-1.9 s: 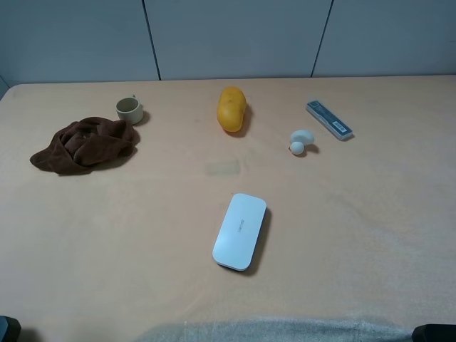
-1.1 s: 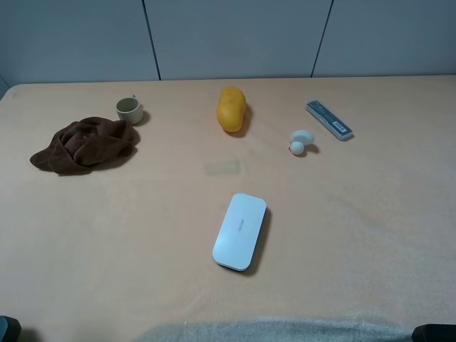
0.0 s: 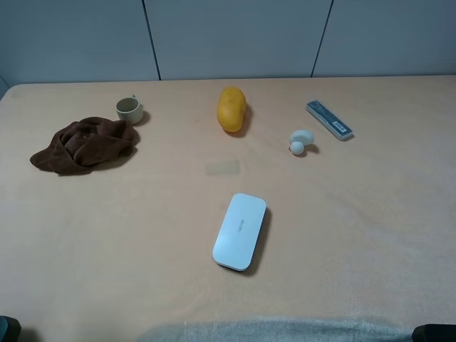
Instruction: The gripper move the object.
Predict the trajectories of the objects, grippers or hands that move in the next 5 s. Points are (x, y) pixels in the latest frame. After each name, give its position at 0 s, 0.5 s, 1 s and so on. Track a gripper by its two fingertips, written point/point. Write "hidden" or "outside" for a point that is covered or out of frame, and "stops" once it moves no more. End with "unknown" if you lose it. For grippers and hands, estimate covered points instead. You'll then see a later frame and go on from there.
black robot gripper: outside outside outside outside (47, 67)/(109, 85) (113, 58)/(171, 74) (150, 63)/(206, 76) (178, 76)/(232, 86) (190, 94)/(241, 102) (196, 106)/(245, 112) (202, 112)/(249, 117)

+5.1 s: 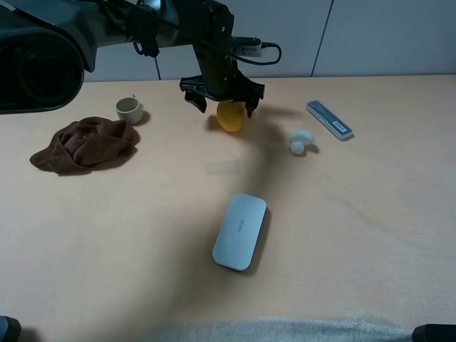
yellow mango: (232, 109) (231, 109) (228, 109) (227, 105) (225, 94) (227, 85) (236, 67) (246, 50) (246, 40) (226, 56) (198, 93)
black robot gripper: (204, 113)/(249, 118) (207, 116)/(246, 121) (213, 118)/(242, 120) (212, 114)/(241, 116) (210, 102)/(241, 105) (210, 95)/(243, 98) (219, 75)/(254, 79) (228, 57)/(266, 61) (226, 47)/(266, 54) (202, 62)/(244, 74) (172, 94)/(213, 113)

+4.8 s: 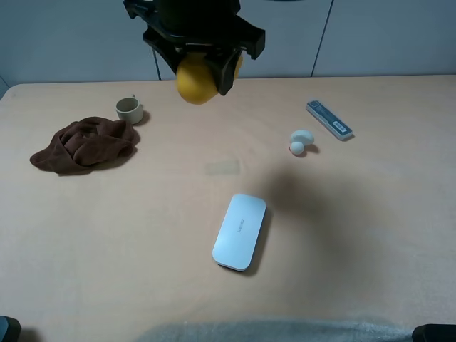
yellow mango: (207, 74) (178, 132) (176, 173) (178, 194) (177, 198) (179, 197) (180, 197) (178, 205) (177, 209) stops
black robot gripper: (181, 76)/(224, 94) (154, 130)/(192, 152) (157, 173)/(189, 194) (160, 198)/(189, 217) (162, 204)/(189, 221) (164, 203)/(191, 220) (165, 203)/(193, 220) (154, 197)/(198, 223) (145, 192)/(198, 223) (130, 180)/(192, 207) (98, 160)/(170, 185)

